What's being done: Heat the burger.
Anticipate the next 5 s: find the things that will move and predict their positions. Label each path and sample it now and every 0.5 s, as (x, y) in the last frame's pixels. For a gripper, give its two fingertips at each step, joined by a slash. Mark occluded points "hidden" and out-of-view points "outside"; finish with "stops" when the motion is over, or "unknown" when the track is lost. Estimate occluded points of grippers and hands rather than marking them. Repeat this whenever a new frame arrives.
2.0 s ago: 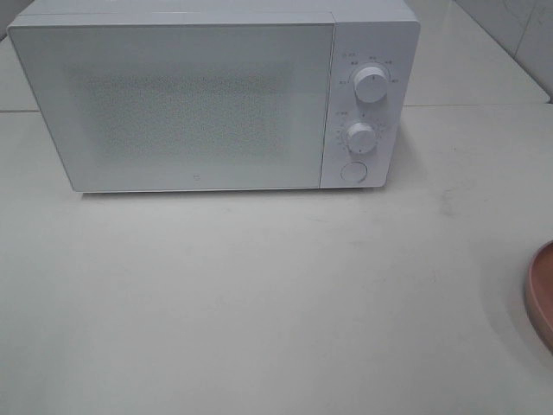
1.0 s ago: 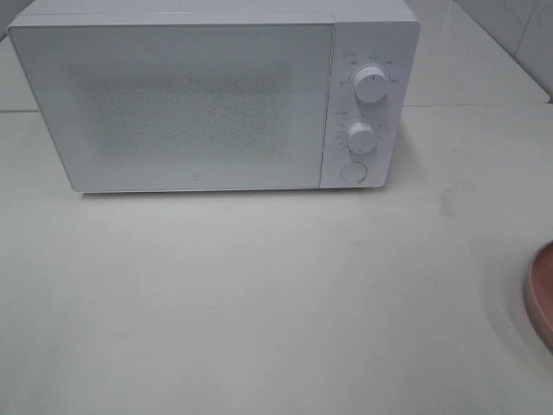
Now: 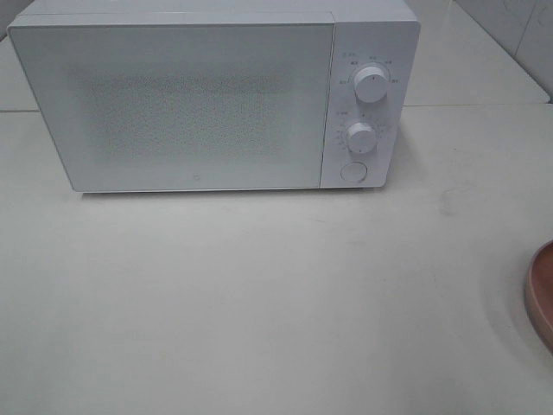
black robot gripper: outside outside (504, 120)/(509, 109) (476, 151)/(482, 134) (421, 180)/(429, 164) (392, 191)/(401, 178) (380, 190)/(388, 181) (380, 190)/(387, 184) (396, 192)/(398, 185) (389, 188)/(389, 181) (372, 181)/(372, 175)

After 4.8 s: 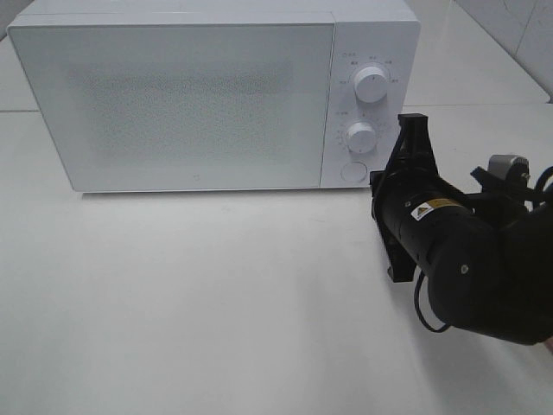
white microwave door: (178, 107) (178, 107) (178, 107) (178, 107) (178, 107) (178, 107) (178, 107) (178, 107) (178, 110) (165, 133) (141, 166)
black robot gripper: (375, 182)/(375, 176) (368, 181)/(368, 175) (362, 180)/(362, 174) (355, 179)/(355, 174) (354, 177)/(354, 172) (353, 176)/(353, 170) stops

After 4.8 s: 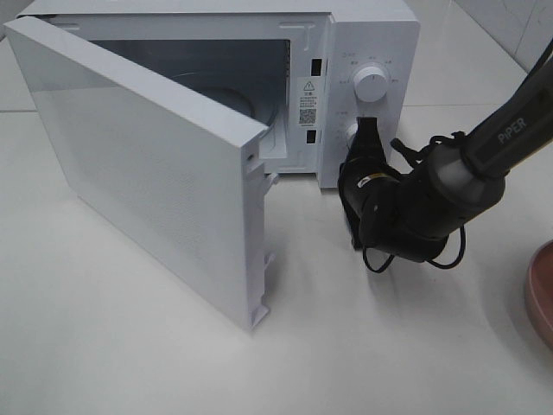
white microwave door: (145, 163) (135, 171) (125, 180) (118, 187) stops
black robot gripper: (349, 172)/(349, 167) (351, 177)/(352, 171) (353, 182)/(354, 176) (352, 191)/(354, 185) (351, 229)/(355, 222) (387, 274)/(393, 261) (485, 286)/(490, 244) (522, 319)/(543, 286) (515, 334)/(546, 308) (508, 348)/(547, 328) (499, 357)/(542, 331)

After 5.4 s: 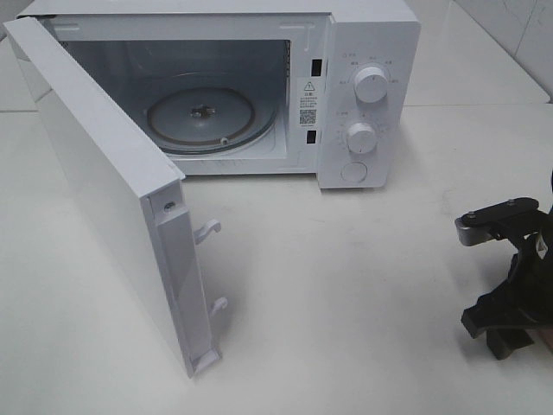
pink plate: (551, 298) (551, 298) (551, 292) (551, 284) (551, 271) (551, 256) (551, 242) (551, 237) (533, 245) (493, 246) (443, 236)
burger: hidden hidden hidden hidden hidden hidden (551, 211) (551, 204) (518, 202) (471, 202) (409, 195)
black robot gripper: (500, 356)/(541, 332) (535, 348)/(544, 339) (542, 339)/(549, 332) (549, 330)/(551, 323) (551, 321)/(551, 314) (551, 312)/(551, 304) (551, 303)/(551, 294) (551, 301)/(551, 289) (551, 304)/(551, 290) (525, 301)/(525, 285) (491, 286)/(489, 271)

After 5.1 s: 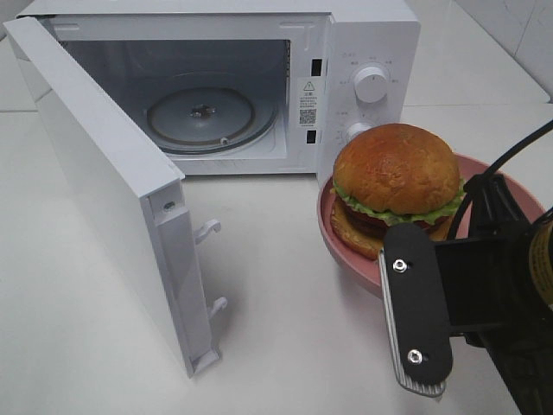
pink plate: (433, 234) (408, 231) (376, 229) (344, 228) (313, 227) (281, 206) (265, 191) (235, 180) (216, 166) (201, 147) (189, 127)
burger: (397, 194) (369, 197) (339, 200) (310, 203) (280, 207) (251, 187) (237, 173) (201, 163) (184, 149) (170, 131) (158, 112)
black robot gripper: (484, 284)/(482, 268) (467, 275)/(465, 259) (441, 271)/(439, 255) (415, 267)/(413, 251) (389, 263)/(387, 247) (349, 238)/(347, 224) (327, 220)/(325, 206) (288, 203)/(287, 191) (263, 187)/(261, 175) (244, 168)/(242, 157) (226, 150)/(224, 139)

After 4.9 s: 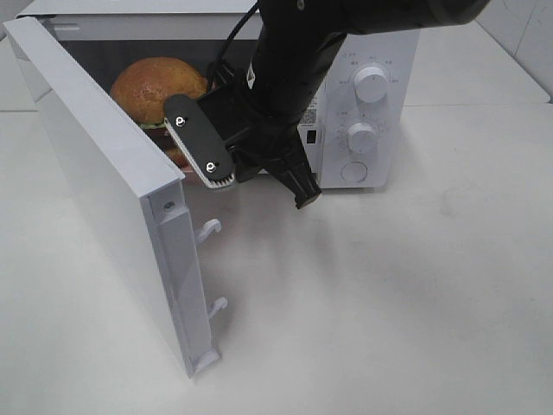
pink plate: (190, 128) (183, 123) (190, 114) (202, 116) (207, 117) (204, 112) stops
burger: (160, 112) (153, 110) (155, 98) (169, 96) (180, 97) stops
black robot gripper: (229, 150)/(227, 139) (214, 147)/(213, 136) (211, 138)/(211, 128) (218, 139)/(218, 129) (223, 140)/(223, 130) (222, 135)/(222, 125) (218, 140)/(218, 122) (213, 150)/(214, 114) (216, 161)/(218, 112) (230, 167)/(232, 112) (256, 169)/(259, 113)

